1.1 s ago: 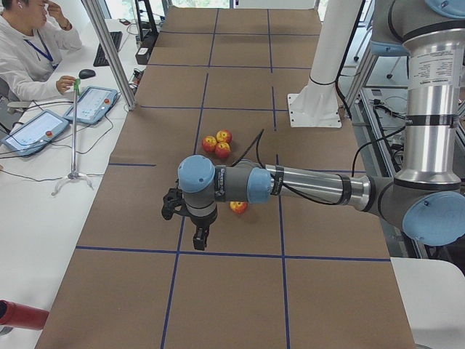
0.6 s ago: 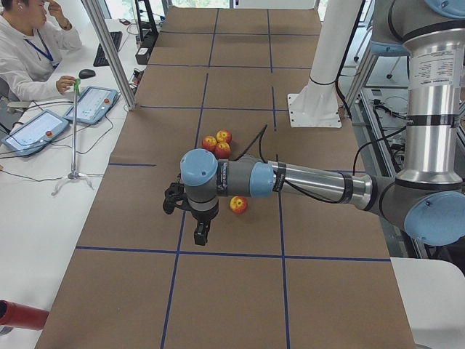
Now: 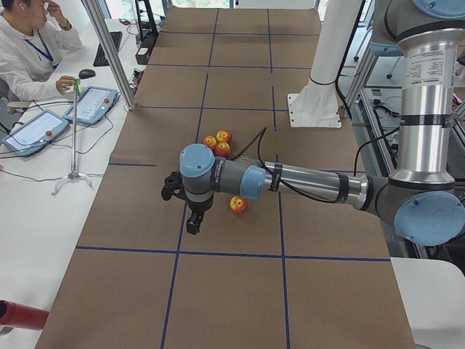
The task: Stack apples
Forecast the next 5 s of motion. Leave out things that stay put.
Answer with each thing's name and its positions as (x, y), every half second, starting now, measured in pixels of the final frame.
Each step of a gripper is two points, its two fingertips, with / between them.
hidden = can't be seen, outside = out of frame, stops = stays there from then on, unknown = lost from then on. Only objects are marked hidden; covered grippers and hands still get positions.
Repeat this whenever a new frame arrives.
red-yellow apple: (238, 205) (238, 205) (238, 205) (238, 205) (238, 205) (234, 186) (227, 152) (226, 144) (224, 138) (223, 135) (221, 135)
black robot gripper: (192, 234)/(195, 227) (210, 221)/(213, 213) (228, 208)/(230, 199) (231, 211)/(233, 201) (233, 214)/(236, 203) (232, 195)/(233, 184) (226, 160)/(227, 150) (224, 151)/(225, 142) (223, 145)/(223, 136) (221, 142)/(222, 133) (219, 143)/(220, 134)

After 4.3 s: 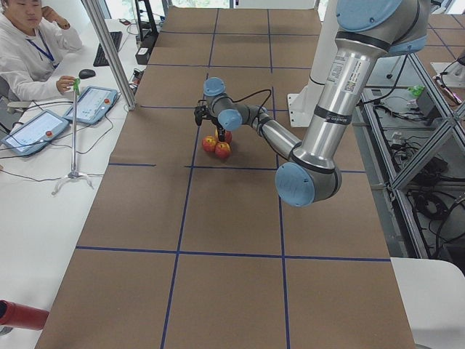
black robot gripper: (222, 141)/(222, 133) (220, 142)/(221, 134) (218, 143)/(219, 135) (217, 144)/(218, 135) (215, 141)/(216, 132) (209, 143)/(211, 135) (198, 169)/(201, 161) (186, 212)/(190, 203) (178, 245)/(183, 237) (181, 252)/(186, 243) (183, 258)/(188, 249)

